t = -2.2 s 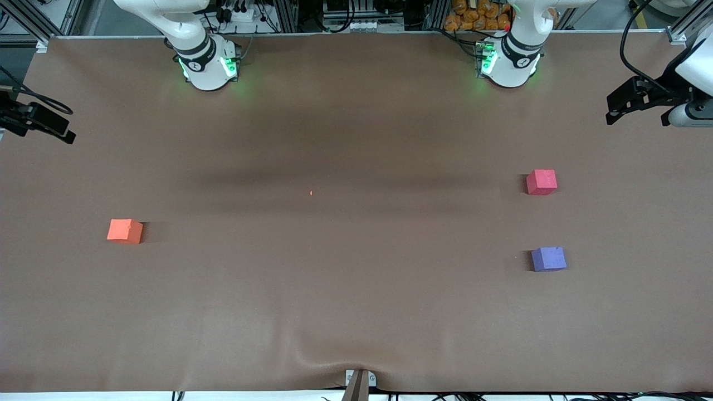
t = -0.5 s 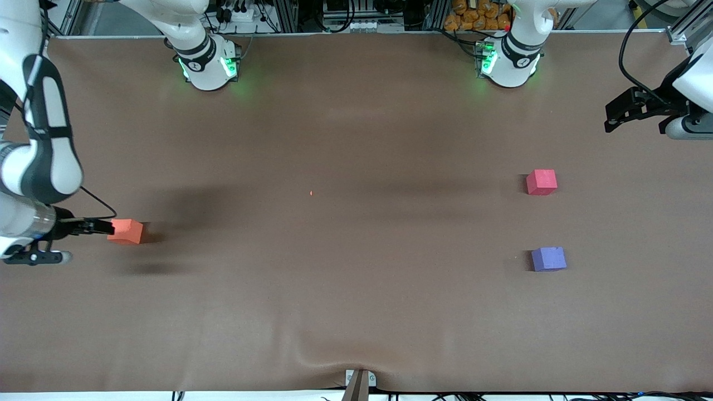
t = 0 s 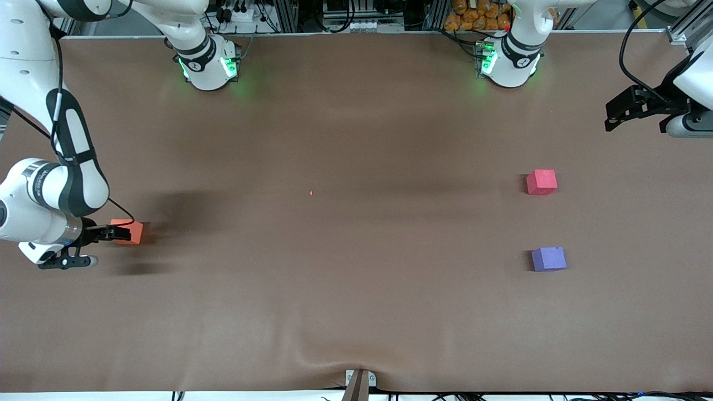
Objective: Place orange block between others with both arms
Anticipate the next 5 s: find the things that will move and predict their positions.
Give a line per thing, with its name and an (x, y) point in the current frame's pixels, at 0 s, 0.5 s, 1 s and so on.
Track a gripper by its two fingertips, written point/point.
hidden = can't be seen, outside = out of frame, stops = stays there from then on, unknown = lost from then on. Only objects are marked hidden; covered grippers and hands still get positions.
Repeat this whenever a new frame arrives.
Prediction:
orange block: (125, 232) (125, 232) (130, 233) (165, 237) (238, 234) (300, 223) (337, 214) (354, 206) (356, 202) stops
robot's left gripper: (609, 127)/(658, 128) (609, 127)/(658, 128) (608, 127)/(658, 127) (608, 127)/(658, 127) (607, 127)/(657, 128) (607, 127)/(656, 128) (607, 127)/(656, 128) (605, 128)/(655, 128) (600, 132)/(648, 133) (557, 160)/(603, 165) (488, 183)/(526, 191)
robot's right gripper: (97, 239)/(127, 237) (106, 236)/(135, 234) (116, 236)/(133, 232) (155, 247)/(172, 239) (234, 242)/(251, 234) (289, 225)/(308, 220) (329, 215)/(347, 214) (347, 205)/(364, 204) (341, 208)/(369, 207) (319, 221)/(351, 222) (261, 245)/(295, 244)

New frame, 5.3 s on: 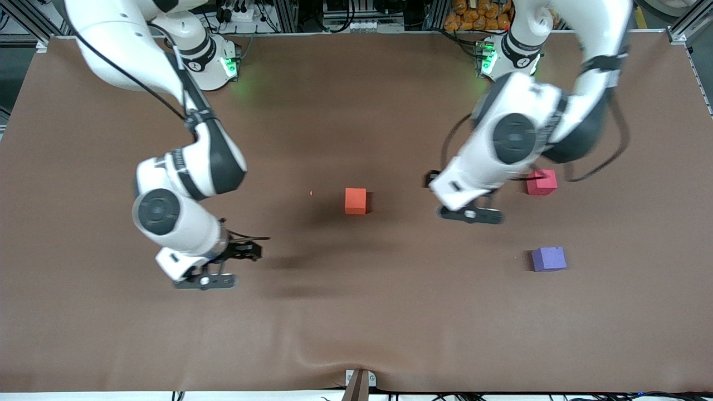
orange block: (355, 200) (355, 200) (355, 200) (355, 200) (355, 200) (360, 201) (426, 210) (492, 220) (539, 226) (544, 224) (544, 222)
robot's left gripper: (432, 187)/(468, 191) (373, 192)/(406, 194) (352, 193)/(383, 196) (342, 196)/(372, 197) (340, 198)/(368, 199) (347, 201)/(364, 201) (393, 215)/(412, 212) (493, 222)/(513, 220) (531, 224)/(549, 223) (541, 222)/(557, 222) (535, 220)/(552, 221)
robot's right gripper: (217, 259)/(252, 258) (140, 257)/(178, 253) (70, 217)/(113, 213) (39, 173)/(88, 169) (22, 168)/(71, 166) (24, 168)/(73, 166) (29, 169)/(79, 165) (17, 160)/(63, 159) (10, 151)/(57, 150) (8, 147)/(55, 146) (18, 150)/(65, 150)

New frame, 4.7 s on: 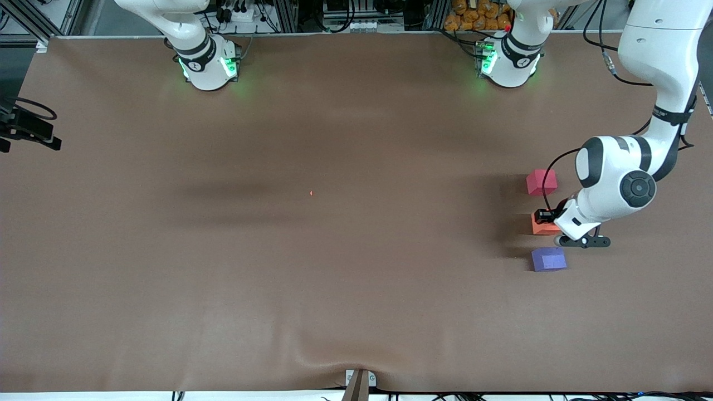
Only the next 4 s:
robot's left gripper: (539, 221)/(556, 221) (534, 220)/(551, 220) (535, 220)/(551, 220) (535, 219)/(551, 220) (534, 220)/(555, 221) (571, 227)/(605, 226) (621, 187)/(667, 187) (613, 142)/(662, 144) (601, 120)/(648, 122)
robot's right gripper: (11, 148)/(58, 146) (28, 152)/(75, 152) (40, 152)/(89, 152) (41, 154)/(89, 153) (43, 154)/(91, 153) (49, 155)/(97, 154) (38, 153)/(85, 154) (33, 153)/(79, 153) (32, 152)/(77, 152)

